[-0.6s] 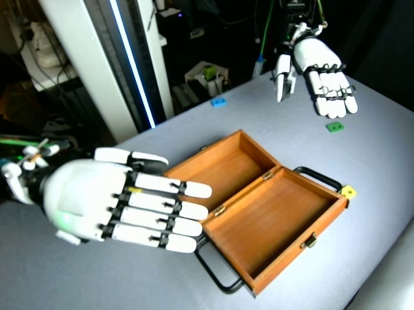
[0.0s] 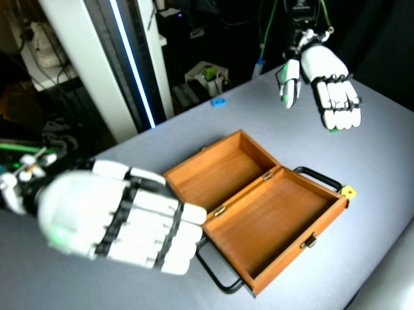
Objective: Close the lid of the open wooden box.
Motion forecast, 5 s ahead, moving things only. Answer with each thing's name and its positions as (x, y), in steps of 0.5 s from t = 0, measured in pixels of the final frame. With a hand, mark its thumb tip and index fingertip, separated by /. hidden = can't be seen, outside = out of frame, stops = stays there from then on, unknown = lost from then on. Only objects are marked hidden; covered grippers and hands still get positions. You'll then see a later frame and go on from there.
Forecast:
wooden box lid: (273, 224) (273, 224) (273, 224) (273, 224) (273, 224) (273, 223) (270, 202) (257, 176) (235, 155) (228, 151) (226, 150)
left robot hand: (169, 187)/(206, 215) (173, 207)/(207, 245) (176, 227)/(208, 275) (182, 236)/(212, 287) (189, 237)/(219, 287) (192, 234)/(222, 284) (193, 221)/(227, 267) (190, 196)/(231, 240) (174, 168)/(224, 208) (164, 163)/(211, 198) (162, 170)/(205, 195)
right robot hand: (288, 108)/(330, 129) (289, 125)/(333, 150) (291, 143)/(336, 172) (291, 154)/(335, 185) (289, 161)/(332, 190) (287, 161)/(331, 190) (285, 150)/(331, 179) (281, 132)/(327, 170) (276, 109)/(320, 152) (273, 104)/(314, 144) (267, 107)/(304, 145)

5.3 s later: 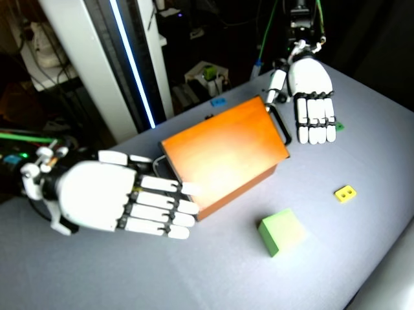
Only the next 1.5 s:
wooden box lid: (225, 150) (224, 151) (223, 160) (223, 160)
left robot hand: (154, 164)/(199, 189) (146, 161)/(190, 185) (146, 158)/(191, 179) (150, 147)/(193, 165)
right robot hand: (267, 109)/(303, 143) (266, 112)/(301, 143) (266, 114)/(298, 139) (268, 105)/(310, 128)

